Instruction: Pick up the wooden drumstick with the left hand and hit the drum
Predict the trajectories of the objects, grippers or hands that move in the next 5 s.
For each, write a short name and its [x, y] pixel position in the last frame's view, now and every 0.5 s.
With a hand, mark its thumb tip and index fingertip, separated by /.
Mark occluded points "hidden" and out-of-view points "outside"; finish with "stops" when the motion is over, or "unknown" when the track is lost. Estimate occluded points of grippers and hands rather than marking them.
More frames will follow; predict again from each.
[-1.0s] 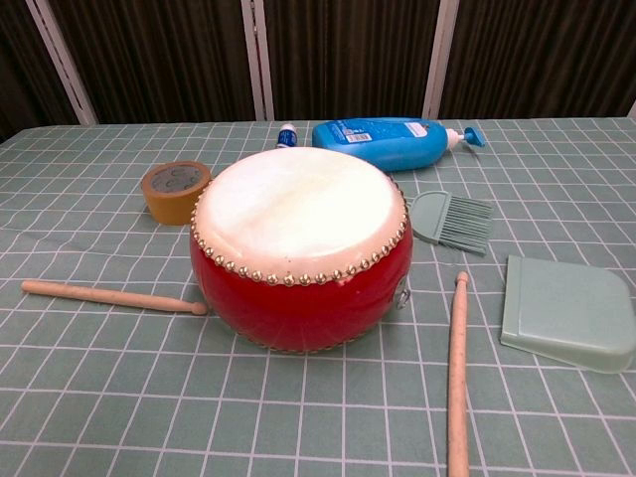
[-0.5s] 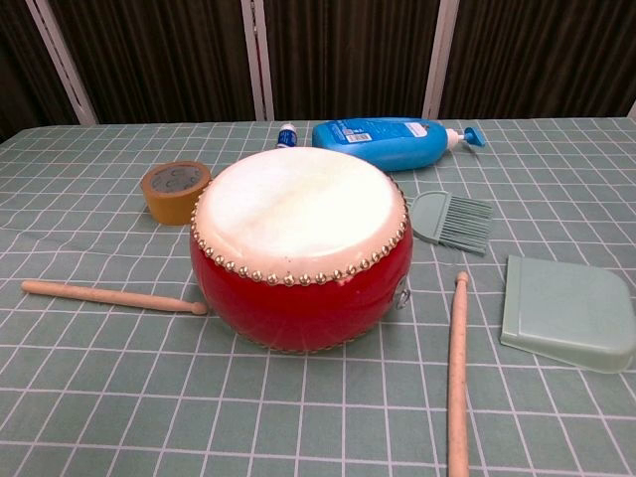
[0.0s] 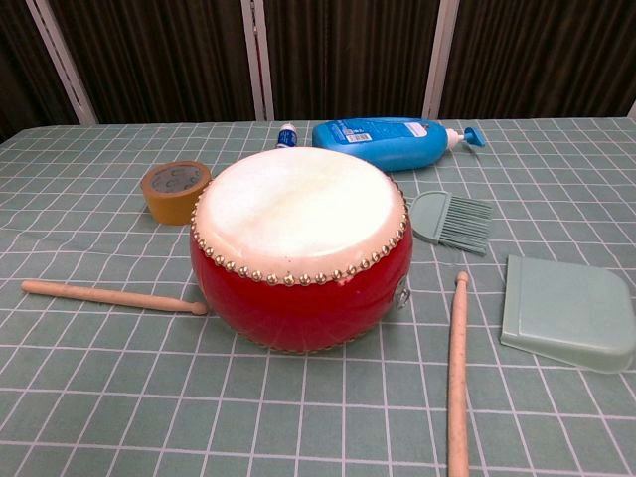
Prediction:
wooden drumstick: [114, 297] [114, 297] [114, 297] [114, 297] [114, 297] [113, 296] [112, 290] [86, 246] [54, 167] [121, 89] [203, 80]
left robot hand: outside outside [36, 280]/[46, 268] [70, 290]/[79, 275] [79, 294]/[87, 279] [85, 298]/[91, 284] [80, 292]/[84, 279] [44, 248]/[48, 233] [10, 174]/[16, 155] [79, 102]/[83, 78] [161, 93]/[162, 69]

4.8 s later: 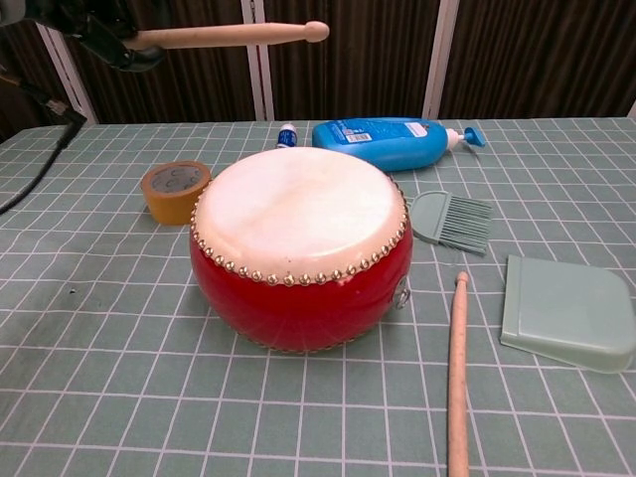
wooden drumstick: [209, 37] [195, 145] [202, 135] hidden hidden [171, 89] [26, 164] [28, 241] [45, 299] [69, 317] [69, 317]
left robot hand: [163, 53]/[163, 26] [158, 153]/[161, 134] [163, 142]/[170, 123] outside outside [137, 115]/[143, 89] [22, 177]/[20, 159] [27, 251]/[29, 235] [18, 288]/[38, 265] [0, 276]/[44, 242] outside

